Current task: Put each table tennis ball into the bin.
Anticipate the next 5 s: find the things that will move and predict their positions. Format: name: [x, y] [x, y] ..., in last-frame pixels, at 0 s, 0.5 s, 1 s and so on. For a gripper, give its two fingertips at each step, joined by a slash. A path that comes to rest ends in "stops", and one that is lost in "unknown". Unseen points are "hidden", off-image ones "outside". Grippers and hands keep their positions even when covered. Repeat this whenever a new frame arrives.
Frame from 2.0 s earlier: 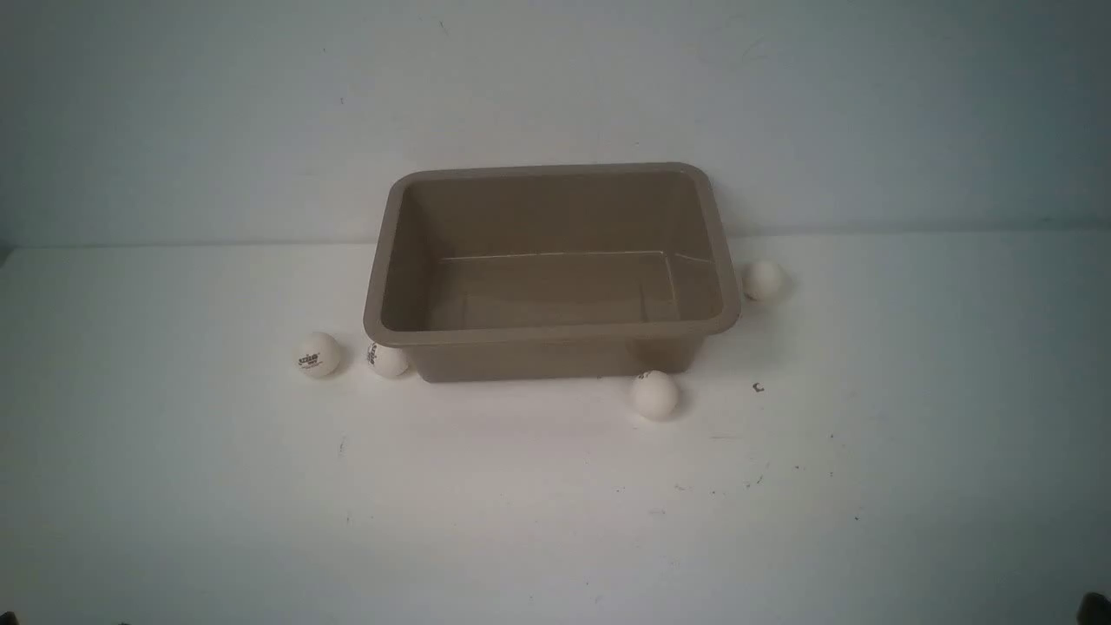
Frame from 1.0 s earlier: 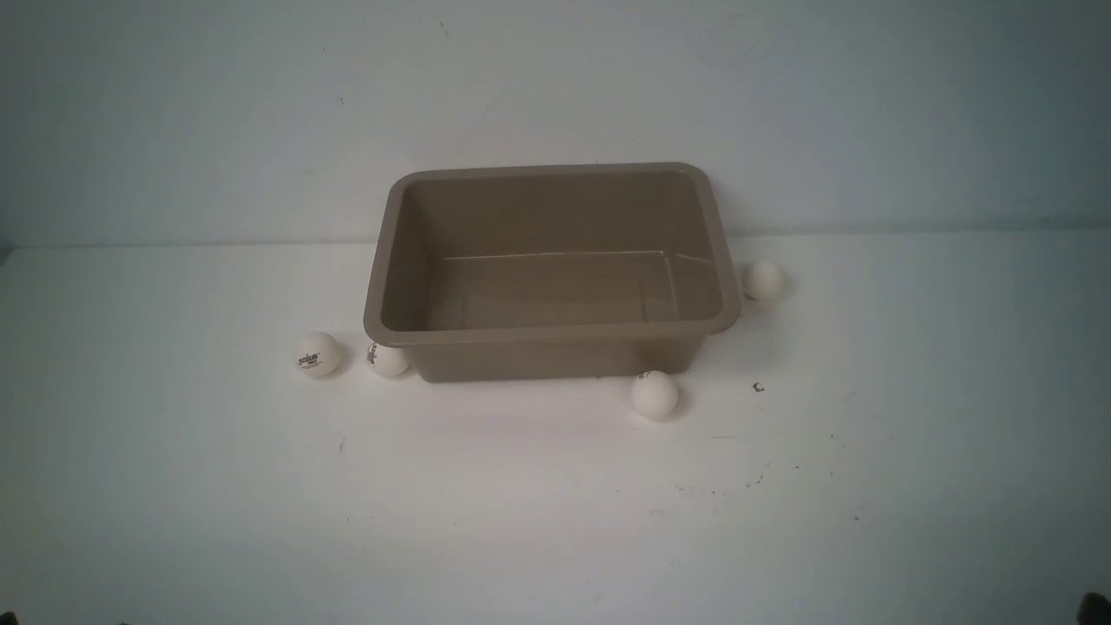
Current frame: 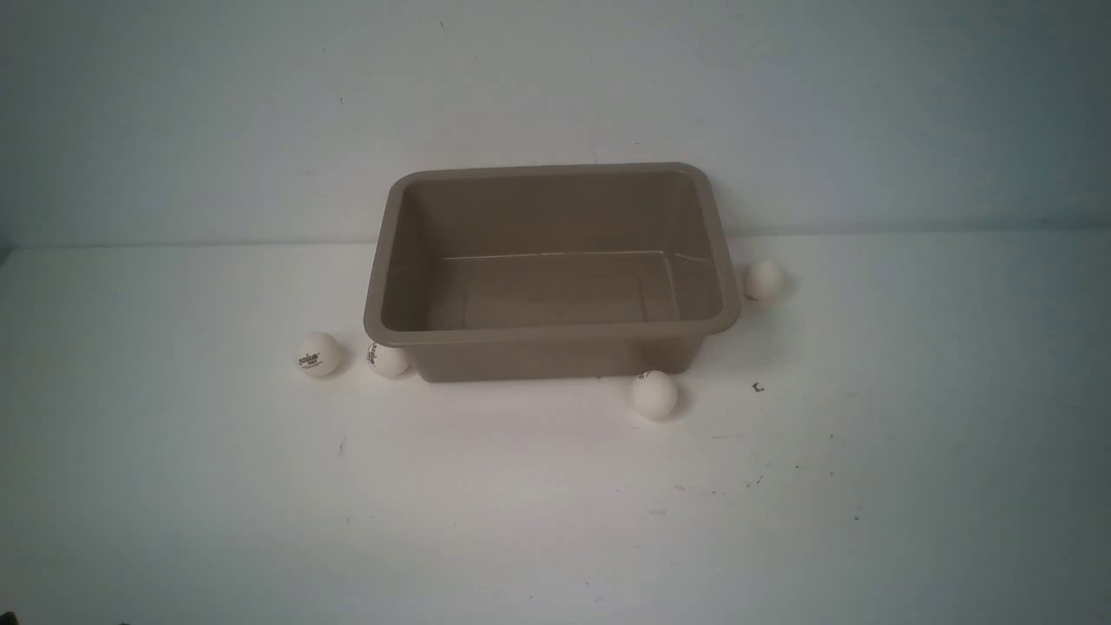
robot's left gripper: outside outside outside [25, 581]/[116, 585] [8, 559]/[96, 558] [7, 558]/[94, 555] [7, 558]/[93, 555] outside/[72, 534] outside/[54, 433] [59, 387]/[155, 423] [208, 341]/[284, 388]
robot's right gripper: outside outside outside outside outside outside outside outside [1044, 489]/outside [901, 474]/[967, 411] [898, 350]/[965, 285]

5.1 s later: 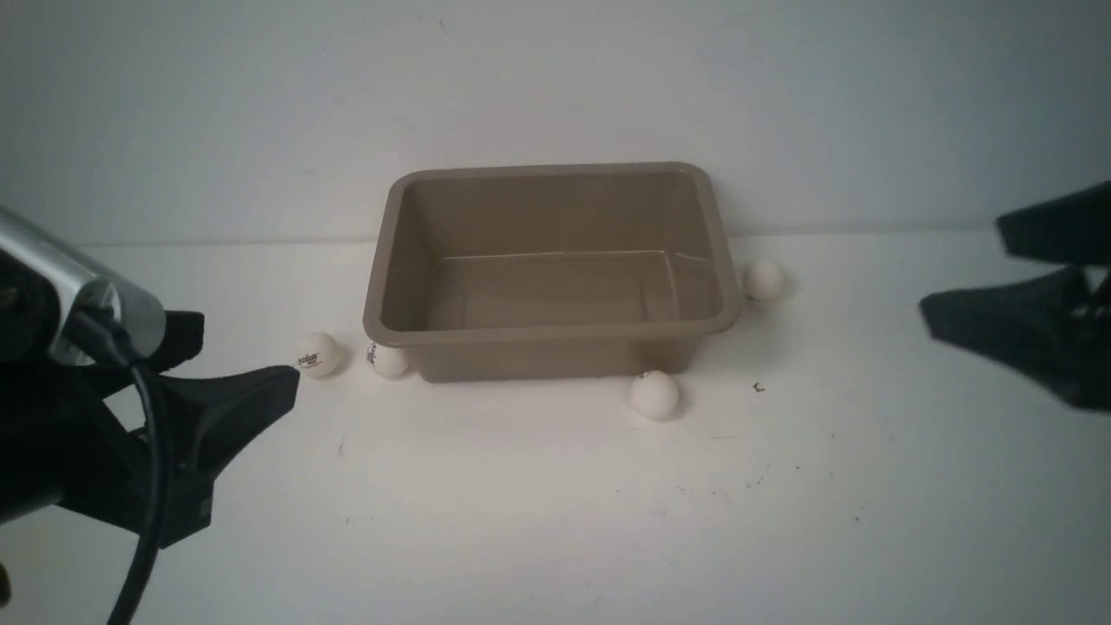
robot's left gripper: [211, 335]/[287, 384] [212, 325]/[287, 379] [206, 315]/[283, 370] [200, 305]/[277, 360] stops
robot's right gripper: [941, 310]/[1010, 237] [983, 282]/[1052, 223] [737, 315]/[790, 268] [706, 274]/[765, 235] [762, 387]/[820, 342] [724, 404]/[789, 381] [663, 444]/[720, 401] [634, 428]/[690, 389] [636, 426]/[692, 387] [624, 405]/[684, 373] [625, 391]/[691, 377]

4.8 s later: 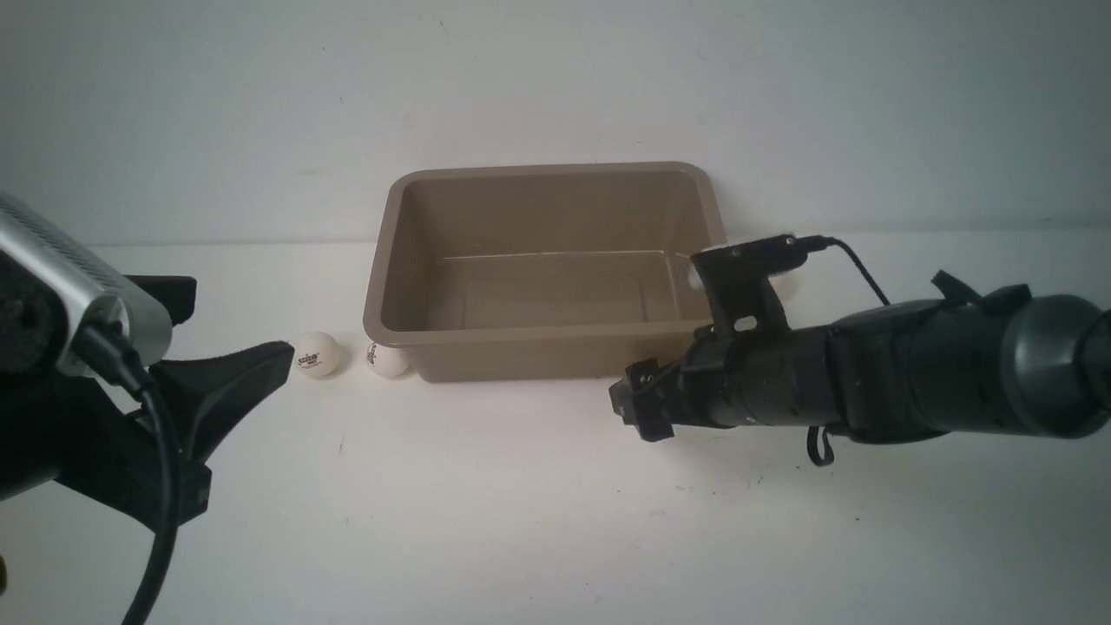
robot's right gripper: [622, 395]/[687, 376] [627, 389]/[691, 379] [623, 389]/[686, 380] [632, 387]/[701, 375] [596, 422]/[660, 408] [624, 394]/[690, 379] [622, 377]/[688, 364] [635, 388]/[701, 374] [684, 395]/[754, 381] [700, 380]/[771, 363] [701, 380]/[772, 363]

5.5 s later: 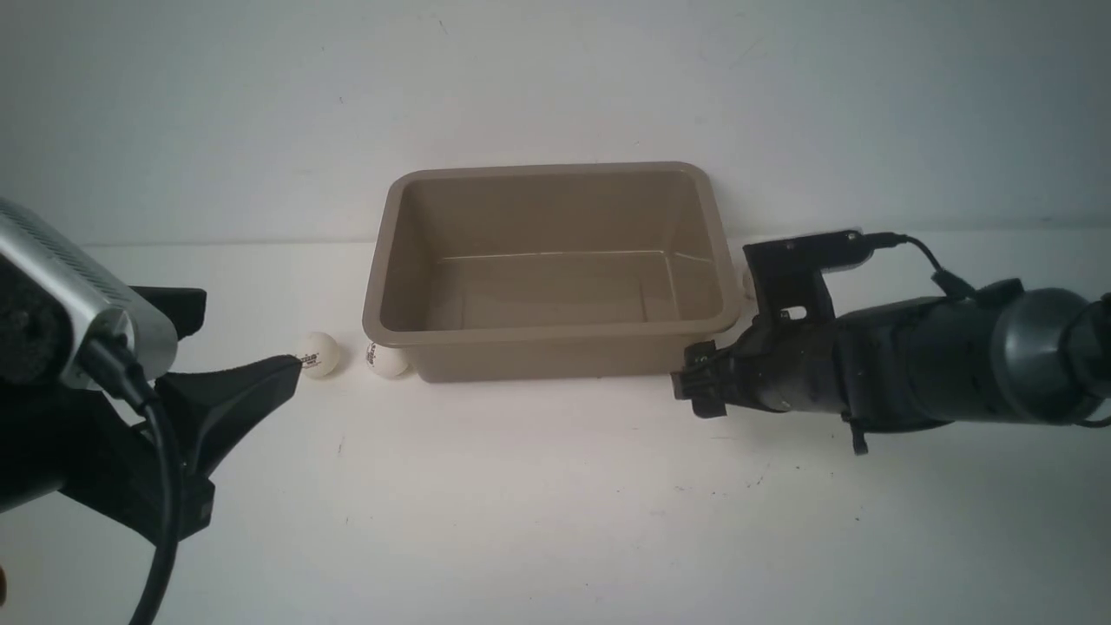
white table tennis ball: hidden hidden [708, 389] [714, 379] hidden hidden [793, 337] [811, 337] hidden hidden hidden
robot's right gripper: [695, 375]/[764, 363] [682, 377]/[745, 363] [708, 371]/[765, 359] [699, 397]/[756, 385] [734, 379]/[794, 363] [770, 342]/[832, 327] [774, 283]/[832, 283] [791, 280]/[848, 283] [791, 332]/[847, 333] [780, 327]/[831, 326] [807, 267]/[847, 266]

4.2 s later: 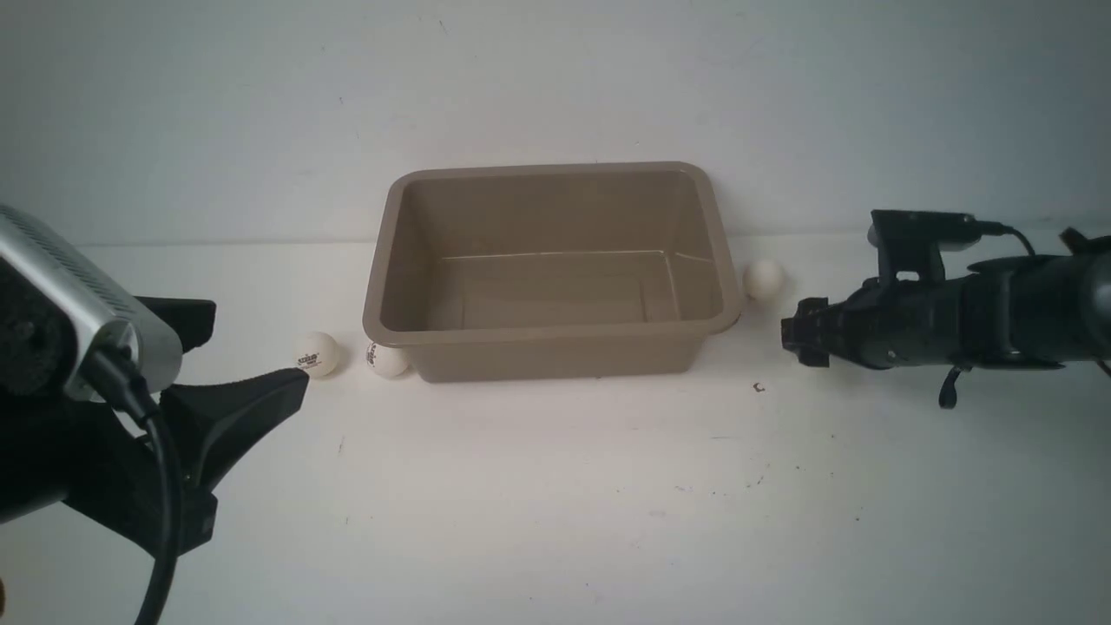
white table tennis ball: hidden hidden hidden [672, 226] [653, 248] hidden [575, 339] [558, 340] [540, 340] [529, 340] [524, 340]
white table tennis ball: [764, 279] [764, 279] [764, 279] [764, 279] [764, 279] [764, 279] [764, 279] [764, 279] [764, 279] [745, 249] [713, 197]
robot's left gripper: [221, 325]/[294, 384] [221, 325]/[294, 384] [221, 325]/[294, 384] [221, 325]/[294, 384] [221, 325]/[294, 384] [221, 325]/[294, 385] [225, 330]/[297, 390] [233, 342]/[303, 404] [244, 361]/[311, 425] stops
robot's right gripper: [791, 335]/[847, 335] [793, 325]/[830, 326] [770, 190]/[808, 187] [640, 210]/[669, 202] [614, 239]/[657, 220] [741, 145]/[794, 120] [812, 231]/[847, 182] [820, 250]/[846, 196] [782, 279]/[804, 233] [746, 288]/[768, 247] [757, 268]/[774, 239]

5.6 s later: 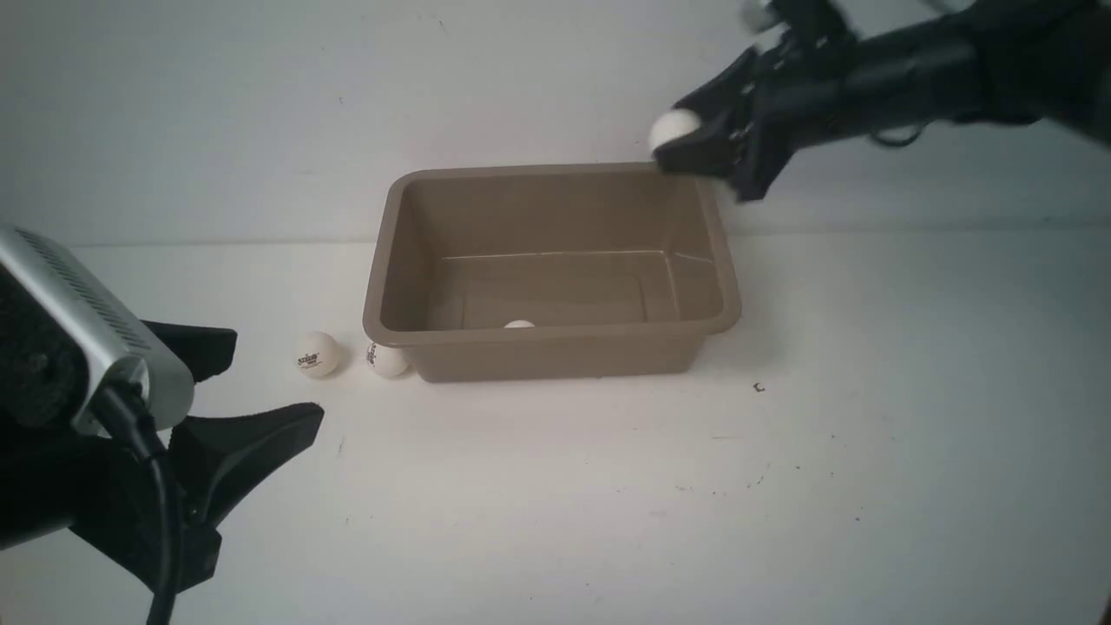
white table tennis ball: [675, 135] [636, 217] [602, 285] [567, 289] [533, 274] [530, 267] [546, 273] [566, 279] [590, 279] [601, 277] [601, 276]
robot's left gripper: [241, 356]/[308, 420] [242, 358]/[309, 424] [243, 358]/[310, 426] [240, 353]/[307, 420] [240, 352]/[307, 420] [240, 352]/[307, 420] [234, 342]/[302, 408] [234, 342]/[302, 408] [234, 342]/[302, 408] [231, 338]/[301, 404] [222, 332]/[293, 399]
robot's right gripper: [659, 158]/[674, 122] [624, 246]/[635, 211] [761, 110]/[794, 67] [797, 226]/[818, 190] [711, 263]/[738, 229] [709, 234]/[743, 204] [707, 235]/[743, 208] [697, 238]/[732, 207] [717, 241]/[719, 239] [751, 185]/[751, 185] [745, 235]/[765, 210]

